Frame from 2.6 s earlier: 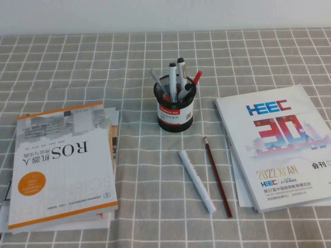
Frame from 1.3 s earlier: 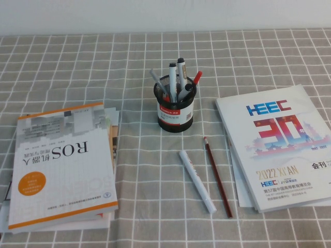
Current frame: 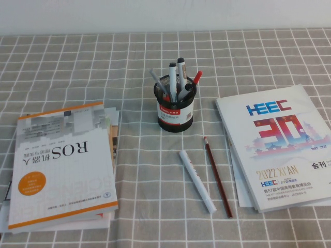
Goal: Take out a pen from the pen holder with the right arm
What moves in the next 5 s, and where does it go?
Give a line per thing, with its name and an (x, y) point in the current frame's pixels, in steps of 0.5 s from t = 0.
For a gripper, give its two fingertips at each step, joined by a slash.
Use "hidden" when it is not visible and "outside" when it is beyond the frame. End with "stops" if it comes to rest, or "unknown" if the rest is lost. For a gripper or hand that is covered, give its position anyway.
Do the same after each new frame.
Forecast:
black robot gripper: outside outside outside outside (234, 143)/(233, 118) (205, 129)/(213, 109) (177, 116)/(193, 100) (154, 103)/(177, 91) (154, 94)/(174, 85) (161, 93)/(172, 86) (162, 80)/(171, 74)

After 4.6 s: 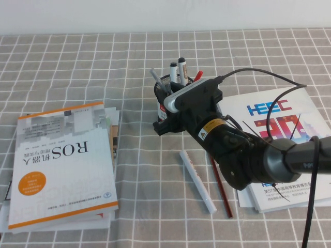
red gel pen: hidden hidden hidden (179, 84) (197, 143) (188, 190) (176, 188) (170, 189) (167, 191) stops
black robot gripper: (162, 94)/(171, 87) (162, 77)/(171, 71) (162, 60)/(172, 54) (176, 64)/(182, 57) (193, 117)/(196, 109) (178, 163)/(185, 159) (161, 163)/(170, 159) (158, 159)/(173, 155) (176, 145)/(197, 141) (226, 161)/(239, 147) (277, 177)/(282, 153)

